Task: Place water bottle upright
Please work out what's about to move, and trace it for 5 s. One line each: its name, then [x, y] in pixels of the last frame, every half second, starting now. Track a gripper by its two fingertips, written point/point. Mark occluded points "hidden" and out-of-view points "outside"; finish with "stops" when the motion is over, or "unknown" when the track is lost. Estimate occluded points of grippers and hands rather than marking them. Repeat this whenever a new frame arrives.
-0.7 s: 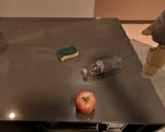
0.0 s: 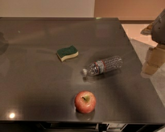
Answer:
clear plastic water bottle: [103, 66] [103, 66] [103, 66] [103, 66] [103, 66] [103, 66] [104, 67] [105, 67] [109, 66] [112, 63] [113, 60]
robot gripper: [145, 76]/[142, 32] [133, 75]/[128, 35] [121, 75]/[114, 37] [110, 77]/[101, 41] [106, 82]/[94, 48] [105, 84]/[93, 51] [103, 80]/[94, 57] [102, 75]/[96, 61] [103, 72]/[100, 59] [106, 68]/[104, 55] [107, 64]/[107, 50]

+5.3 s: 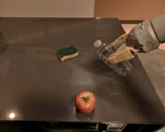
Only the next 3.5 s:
clear plastic water bottle: [114, 58] [111, 57] [110, 57] [113, 61] [115, 67] [116, 67] [116, 67] [116, 65]
robot gripper: [107, 61]/[110, 46] [106, 59]/[110, 45] [107, 59]/[112, 47] [110, 63]/[116, 51] [112, 68]/[119, 57] [113, 69]/[120, 59] [113, 69]/[121, 58] [113, 68]/[122, 57]

